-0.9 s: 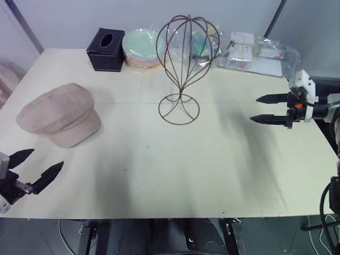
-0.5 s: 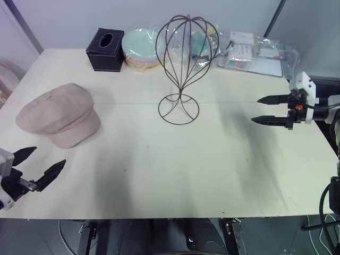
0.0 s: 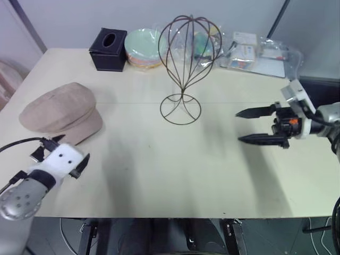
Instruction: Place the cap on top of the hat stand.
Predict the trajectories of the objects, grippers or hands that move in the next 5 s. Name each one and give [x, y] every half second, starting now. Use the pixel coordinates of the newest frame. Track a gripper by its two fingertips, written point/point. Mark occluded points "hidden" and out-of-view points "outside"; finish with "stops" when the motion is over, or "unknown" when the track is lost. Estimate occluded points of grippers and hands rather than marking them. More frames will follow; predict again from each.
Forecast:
beige cap: [61, 114] [61, 114] [61, 113] [83, 99] [138, 67] [193, 36] [194, 55] [187, 56] [184, 56] [182, 56] [182, 52]
left gripper: [65, 135]/[89, 154] [86, 129]/[96, 141] [87, 125]/[91, 131] [102, 109]/[103, 112] [139, 82]/[140, 85] [177, 55]/[176, 58] [176, 72]/[176, 95] [127, 94]/[138, 119] [113, 97]/[126, 120] [111, 94]/[123, 115] [110, 91]/[122, 112]
right gripper: [235, 115]/[237, 139] [222, 106]/[233, 140] [224, 101]/[232, 135] [236, 95]/[240, 126] [265, 86]/[261, 113] [293, 76]/[282, 99] [287, 82]/[271, 105] [251, 100]/[233, 126] [215, 97]/[204, 115] [181, 87]/[179, 95] [176, 76]/[177, 80]

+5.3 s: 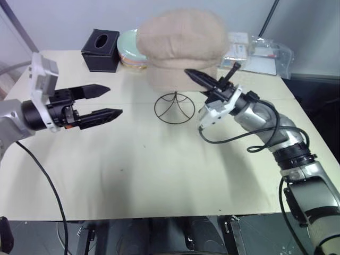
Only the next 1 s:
beige cap: [182, 48] [182, 52] [181, 56]
left gripper: [110, 89]/[123, 110] [110, 86]/[122, 108] [113, 82]/[126, 104]
right gripper: [184, 70]/[185, 73] [186, 79]/[187, 96] [213, 92]/[206, 109]

